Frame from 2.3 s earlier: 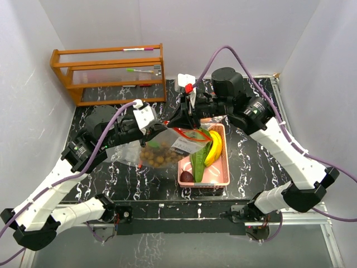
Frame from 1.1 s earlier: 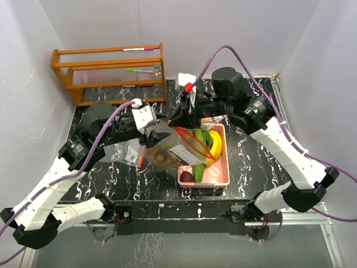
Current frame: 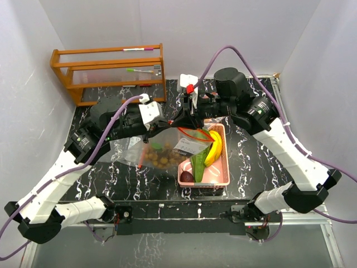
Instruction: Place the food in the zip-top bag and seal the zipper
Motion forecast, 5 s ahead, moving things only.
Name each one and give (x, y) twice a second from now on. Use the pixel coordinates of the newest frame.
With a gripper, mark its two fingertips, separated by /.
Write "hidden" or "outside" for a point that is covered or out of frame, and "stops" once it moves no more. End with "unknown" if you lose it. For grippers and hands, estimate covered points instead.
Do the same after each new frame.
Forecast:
zip-top bag of small brown fruit: (169, 149) (161, 149) (152, 150) (148, 150) (145, 148) (150, 147) (156, 138) (163, 128) (163, 121) (148, 117) (147, 117)
robot's left gripper: (173, 125)/(173, 125) (170, 124)/(170, 124) (166, 120)/(166, 121) (162, 118)/(162, 119) (161, 118)/(162, 119) (159, 114)/(159, 115) (163, 102)/(163, 103) (174, 87)/(174, 88) (168, 85)/(185, 100) (132, 104)/(154, 111) (127, 146)/(146, 147)
robot's right gripper: (171, 124)/(171, 121) (172, 124)/(172, 121) (177, 128)/(177, 125) (183, 130)/(184, 127) (187, 134)/(188, 132) (186, 135)/(196, 118) (191, 115)/(208, 100) (196, 112)/(214, 98) (199, 115)/(219, 102) (201, 116)/(221, 106) (200, 119)/(219, 108)

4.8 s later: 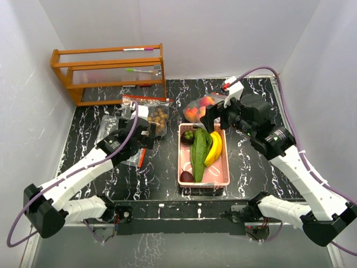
clear zip-top bag with orange zipper: (122, 141) (122, 141) (122, 141) (123, 142) (124, 144) (127, 147) (143, 150) (158, 151) (164, 149) (170, 146) (171, 146)
robot's left gripper: (128, 134)/(148, 138) (130, 149)/(148, 149) (133, 148)/(151, 148) (134, 149)/(151, 150) (144, 146)/(147, 146) (147, 148)/(147, 148) (157, 137)/(158, 137) (164, 144)/(164, 144) (171, 142)/(172, 142) (175, 143)/(175, 144) (175, 143)/(175, 143)
robot's right gripper: (201, 118)/(220, 108) (201, 121)/(220, 110) (203, 124)/(222, 114) (204, 125)/(223, 115) (207, 125)/(226, 115) (208, 125)/(228, 115) (203, 130)/(222, 120) (194, 132)/(210, 127) (183, 134)/(192, 136) (179, 130)/(182, 131) (180, 131)/(180, 132)

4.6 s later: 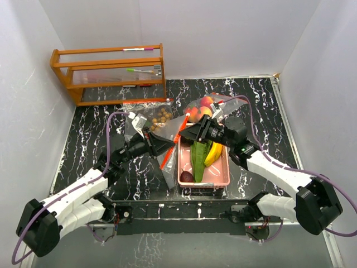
robot's left gripper: (175, 143)/(175, 143) (175, 143)/(175, 143) (173, 139)/(173, 139) (173, 139)/(173, 139) (172, 139)/(173, 139) (172, 139)/(173, 139) (170, 136)/(170, 137) stops
robot's right gripper: (180, 131)/(182, 132) (180, 132)/(180, 132) (183, 132)/(188, 134) (181, 124)/(183, 127) (179, 122)/(180, 124) (177, 123)/(177, 124) (181, 126)/(182, 126) (185, 125)/(189, 127) (181, 115)/(185, 118) (181, 110)/(184, 113) (180, 110)/(184, 113)

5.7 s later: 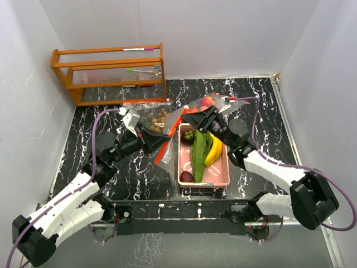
clear zip-top bag with orange zipper: (169, 142) (168, 140) (168, 140) (168, 141) (169, 143) (169, 142) (169, 139) (171, 136) (171, 135) (174, 133) (174, 133)
robot's left gripper: (170, 137)/(170, 137) (169, 137)/(170, 137) (169, 137)/(170, 138) (171, 138)/(171, 138) (171, 138)/(172, 139) (172, 139)/(172, 140) (170, 140)/(171, 140) (173, 136)/(182, 146) (176, 134)/(182, 140) (179, 136)/(184, 140) (179, 137)/(180, 137)
robot's right gripper: (183, 114)/(186, 116) (183, 111)/(187, 113) (179, 110)/(183, 113) (176, 116)/(182, 118) (171, 118)/(176, 119) (171, 120)/(172, 120) (175, 123)/(176, 122) (176, 122)/(177, 122) (175, 122)/(175, 122) (174, 120)/(175, 120) (173, 120)/(179, 119)

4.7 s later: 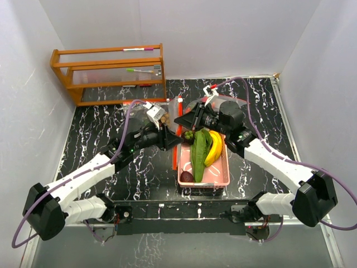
clear zip-top bag with orange zipper: (175, 133) (173, 133) (175, 137) (175, 138) (175, 139) (177, 143) (178, 140) (178, 137) (179, 137) (181, 134) (178, 128)
robot's left gripper: (180, 136)/(183, 138) (178, 137)/(178, 138) (180, 141)/(180, 142) (181, 142)/(181, 143) (182, 144)/(182, 144) (180, 139)/(182, 142) (175, 131)/(185, 143) (179, 132)/(185, 137) (182, 131)/(188, 135) (183, 132)/(184, 133) (169, 118)/(169, 118)
robot's right gripper: (175, 119)/(175, 119) (176, 118)/(184, 116) (179, 119)/(182, 118) (176, 120)/(178, 119) (174, 125)/(178, 123) (179, 128)/(180, 128) (183, 129)/(183, 129) (183, 127)/(183, 127) (183, 127)/(183, 127) (183, 126)/(184, 126) (190, 125)/(191, 125)

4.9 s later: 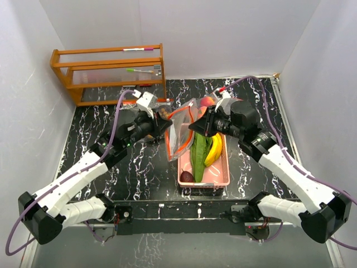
clear zip-top bag with orange zipper: (181, 129) (163, 121) (153, 118) (153, 122) (154, 125) (154, 129) (155, 131) (157, 131) (159, 130) (162, 128) (164, 123)
green leafy vegetable: (200, 153) (200, 153) (200, 153) (200, 154) (200, 154) (201, 154) (200, 136) (198, 107) (196, 97) (194, 95) (197, 100)
yellow bananas: (214, 148) (214, 148) (214, 148) (214, 149) (214, 149) (215, 149) (212, 150) (206, 150) stops
robot's left gripper: (171, 121)/(172, 121) (153, 116)/(154, 117) (140, 110)/(140, 110) (141, 110)/(142, 110) (156, 126)/(157, 126) (157, 126)/(157, 126) (156, 126)/(157, 126) (159, 127)/(159, 127) (171, 125)/(172, 125) (171, 121)/(171, 121) (168, 117)/(168, 117)
robot's right gripper: (189, 126)/(190, 125) (195, 128)/(196, 128) (192, 128)/(203, 126) (198, 150)/(210, 149) (191, 151)/(204, 150) (193, 157)/(204, 155) (195, 137)/(198, 137) (192, 102)/(194, 102) (184, 91)/(186, 91) (182, 93)/(184, 92) (185, 93)/(188, 93)

